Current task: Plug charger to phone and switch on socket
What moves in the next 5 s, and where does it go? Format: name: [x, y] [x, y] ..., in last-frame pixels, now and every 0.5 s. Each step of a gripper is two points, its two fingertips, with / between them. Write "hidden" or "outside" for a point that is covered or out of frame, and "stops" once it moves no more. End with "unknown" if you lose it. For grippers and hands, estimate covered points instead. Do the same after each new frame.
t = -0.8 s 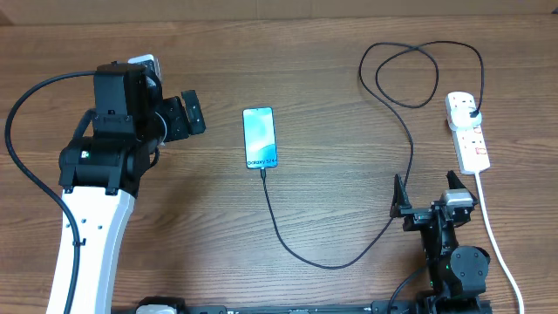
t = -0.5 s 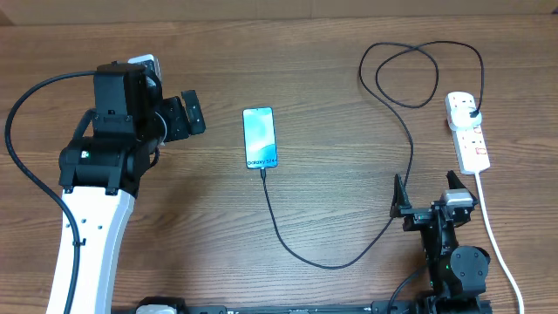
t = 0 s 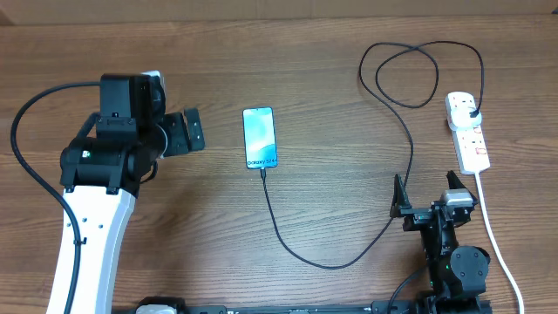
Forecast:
robot's left gripper: [150, 132]/[198, 123] [153, 169]/[199, 159] [136, 188]/[186, 177] [136, 196]/[185, 186] [129, 199]/[177, 187] [139, 190]/[185, 185] [135, 182]/[183, 179] [140, 181]/[187, 179] [133, 180]/[181, 176] [136, 186]/[184, 182] [136, 186]/[184, 182]

